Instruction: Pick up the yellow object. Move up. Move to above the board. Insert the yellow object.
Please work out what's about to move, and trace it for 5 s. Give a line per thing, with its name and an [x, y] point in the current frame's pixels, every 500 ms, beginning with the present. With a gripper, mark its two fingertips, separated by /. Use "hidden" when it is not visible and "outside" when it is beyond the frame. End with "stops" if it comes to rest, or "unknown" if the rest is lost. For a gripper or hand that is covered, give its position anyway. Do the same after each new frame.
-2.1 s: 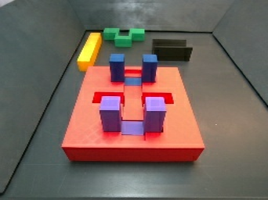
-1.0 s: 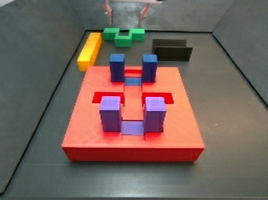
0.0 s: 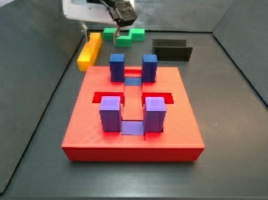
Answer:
yellow rectangular bar: [90, 51] [90, 51] [90, 51] [90, 51] [90, 51] [89, 52] [89, 52] [90, 52] [92, 50] [91, 38] hidden
gripper: [113, 43]/[88, 41] [107, 44]/[82, 42] [100, 48]/[76, 46] [100, 47]/[76, 45] [102, 51]/[78, 49] [102, 52]/[78, 51] [97, 52]/[86, 51] [97, 52]/[86, 51] [99, 51]/[88, 50] [98, 39]/[86, 38] outside

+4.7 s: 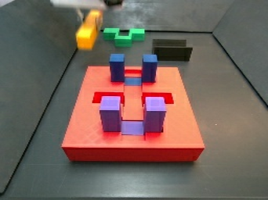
yellow rectangular bar: [89, 30] hidden hidden hidden hidden hidden hidden [133, 36] [132, 47] [141, 55] [140, 69]
gripper: [96, 29]/[85, 29] outside outside outside outside outside outside [147, 20]/[123, 19] [144, 41]/[122, 40] [152, 46]/[131, 45] [148, 61]/[128, 60]

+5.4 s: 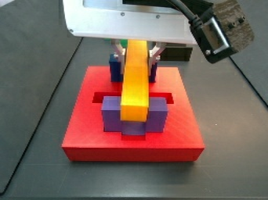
yellow rectangular bar: [136, 81] [134, 84] [135, 83] [137, 86] [138, 94] [138, 98] [138, 99] [137, 102] [137, 105] [136, 103] [135, 103]
gripper: [145, 72]/[125, 70] [144, 74]/[124, 72] [145, 72]/[125, 71] [144, 74]/[124, 74] [146, 81]/[127, 81] [145, 87]/[127, 86] [145, 88]/[127, 87] [144, 94]/[125, 93] [144, 96]/[126, 94] [144, 95]/[126, 93] [143, 94]/[125, 92]

